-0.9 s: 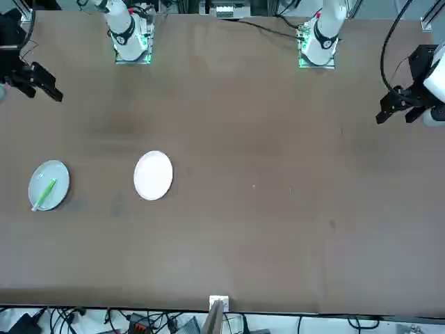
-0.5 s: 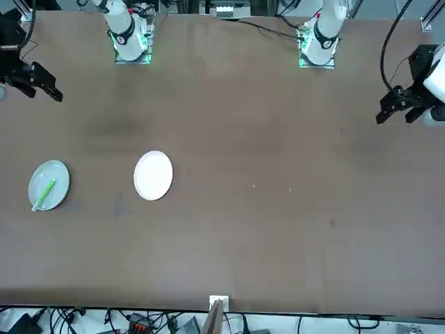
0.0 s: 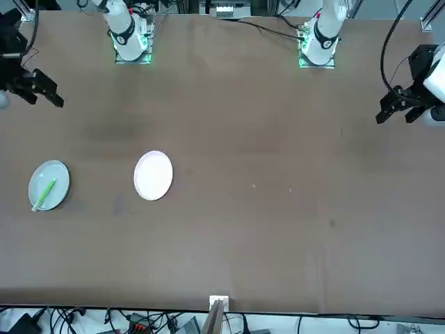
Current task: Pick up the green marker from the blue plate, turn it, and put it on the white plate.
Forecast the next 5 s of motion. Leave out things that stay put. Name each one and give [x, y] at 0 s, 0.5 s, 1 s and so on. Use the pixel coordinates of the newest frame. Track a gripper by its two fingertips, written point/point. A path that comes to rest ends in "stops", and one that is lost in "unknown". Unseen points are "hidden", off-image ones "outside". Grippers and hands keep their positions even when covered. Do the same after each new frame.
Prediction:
green marker: [44, 195] [44, 195] [44, 195] [44, 195] [44, 195] [44, 195] [44, 195] [41, 193] [34, 191] [70, 192] [105, 193]
left gripper: [61, 106]/[33, 103] [51, 131]/[24, 125] [46, 166]/[22, 161] [48, 179]/[27, 174] [50, 191]/[32, 186] [52, 199]/[36, 193] [52, 200]/[39, 194] [47, 198]/[37, 193] [40, 196]/[30, 191] [73, 198]/[63, 197] [106, 200]/[96, 204]

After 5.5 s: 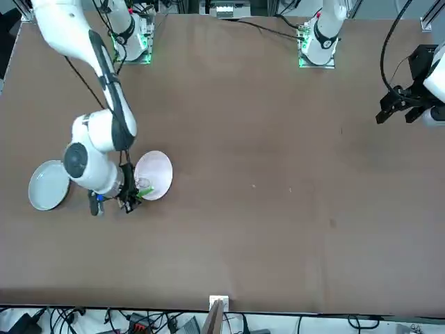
green marker: [141, 194] [148, 190] [151, 185] [153, 181] [154, 179] stops
left gripper: [139, 202]/[129, 211] [143, 202]/[136, 207] [145, 197]/[140, 203] [149, 191]/[144, 199] [150, 188]/[145, 197] [152, 185]/[147, 195] [142, 184]/[136, 193] [129, 184]/[121, 192] [90, 176]/[77, 178] [63, 166]/[39, 162] [58, 135]/[31, 131]

